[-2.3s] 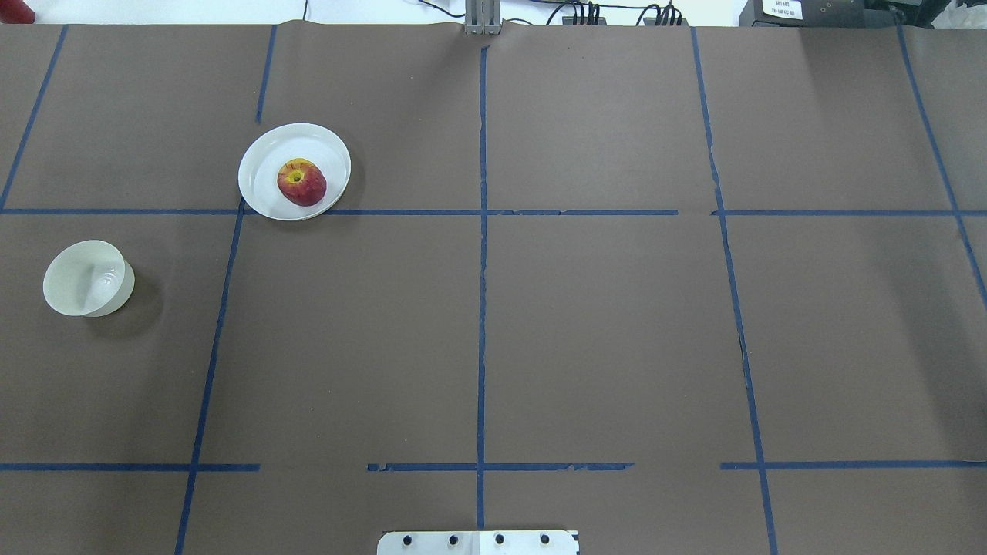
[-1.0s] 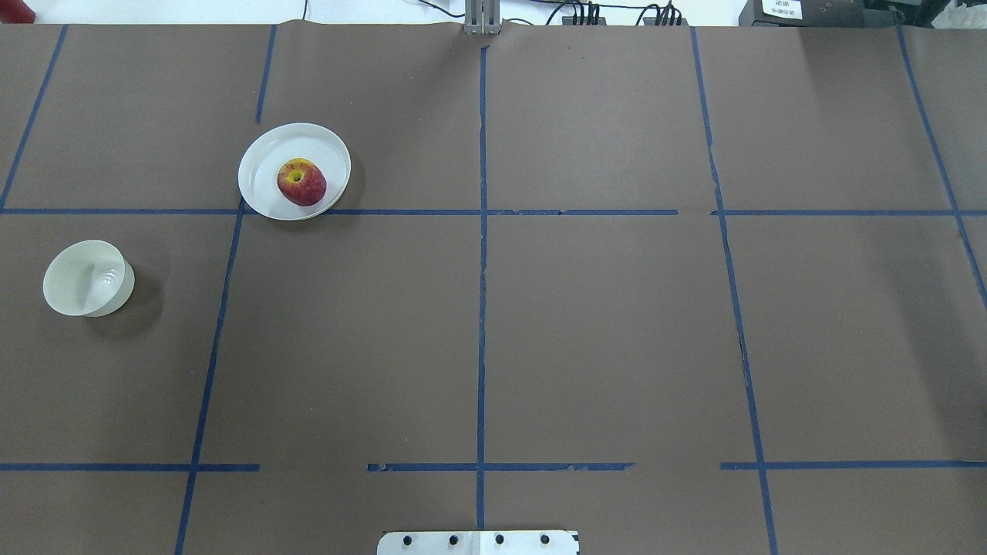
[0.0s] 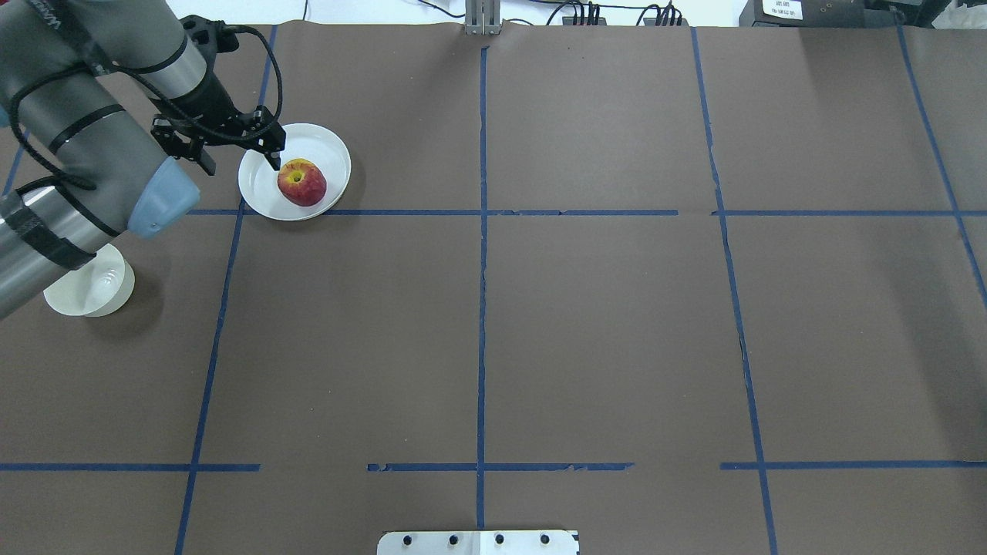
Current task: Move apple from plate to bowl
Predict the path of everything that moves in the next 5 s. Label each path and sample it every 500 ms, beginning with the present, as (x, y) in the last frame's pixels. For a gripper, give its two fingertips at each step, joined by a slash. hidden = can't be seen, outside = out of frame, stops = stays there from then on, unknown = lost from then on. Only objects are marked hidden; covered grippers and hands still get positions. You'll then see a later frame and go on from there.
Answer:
red apple: (302, 182) (302, 182) (302, 182) (302, 182) (301, 181) (290, 182) (206, 194) (123, 206) (81, 244) (69, 281) (76, 281)
robot's left gripper: (214, 169)/(274, 166) (262, 156)/(317, 149) (270, 164)/(323, 159) (275, 178)/(327, 174) (276, 188)/(328, 184) (278, 182)/(317, 179) (221, 149)/(264, 144) (109, 191)/(155, 192) (30, 254)/(78, 255) (54, 287)/(100, 287) (56, 293)/(102, 294)

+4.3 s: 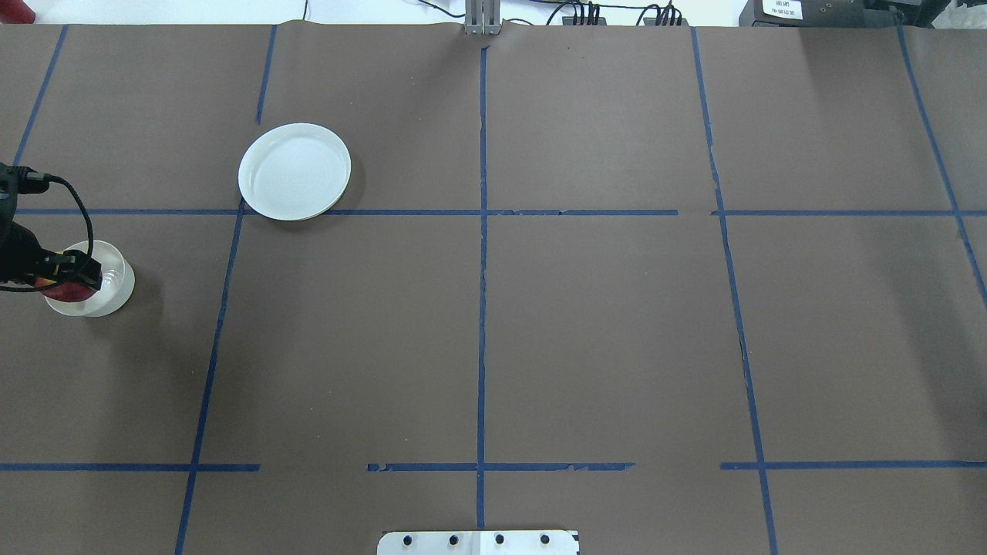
robot's left gripper: (47, 281)/(94, 281) (57, 292)/(103, 293) (51, 292)/(105, 293) (47, 288)/(108, 289) (81, 231)/(143, 231) (40, 144)/(106, 158) outside outside outside outside outside

